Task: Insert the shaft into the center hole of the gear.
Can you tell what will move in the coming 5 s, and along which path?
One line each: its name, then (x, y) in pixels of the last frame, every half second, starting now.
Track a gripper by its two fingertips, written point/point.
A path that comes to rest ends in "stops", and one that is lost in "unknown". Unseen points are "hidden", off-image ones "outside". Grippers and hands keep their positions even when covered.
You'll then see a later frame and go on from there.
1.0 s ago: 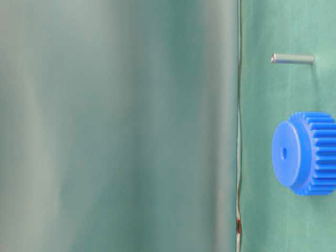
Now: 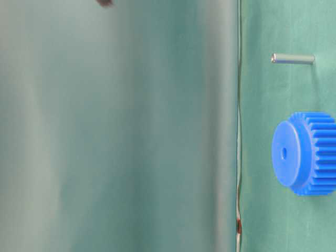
silver metal shaft: (293, 59) (293, 59) (293, 59) (293, 59) (284, 60) (236, 64) (224, 68) (238, 99) (252, 129) (255, 149) (236, 152)
black robot gripper: outside outside (276, 62)/(257, 62) (282, 63)/(267, 63) (268, 64)/(263, 64) (219, 66)/(214, 67) (206, 71)/(202, 72) (220, 102)/(216, 103) (235, 133)/(231, 134) (237, 154)/(233, 154) (218, 156)/(215, 156)

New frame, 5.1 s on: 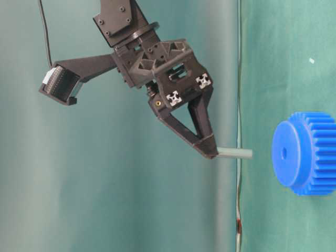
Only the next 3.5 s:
silver metal shaft: (231, 153) (260, 156) (266, 156) (260, 155) (280, 153) (297, 153) stops
black robot gripper: (214, 156)/(210, 156) (242, 161)/(238, 161) (248, 163)/(245, 163) (243, 160)/(239, 160) (263, 159)/(259, 159) (283, 160)/(279, 159) (271, 158)/(266, 157) (212, 148)/(206, 145)

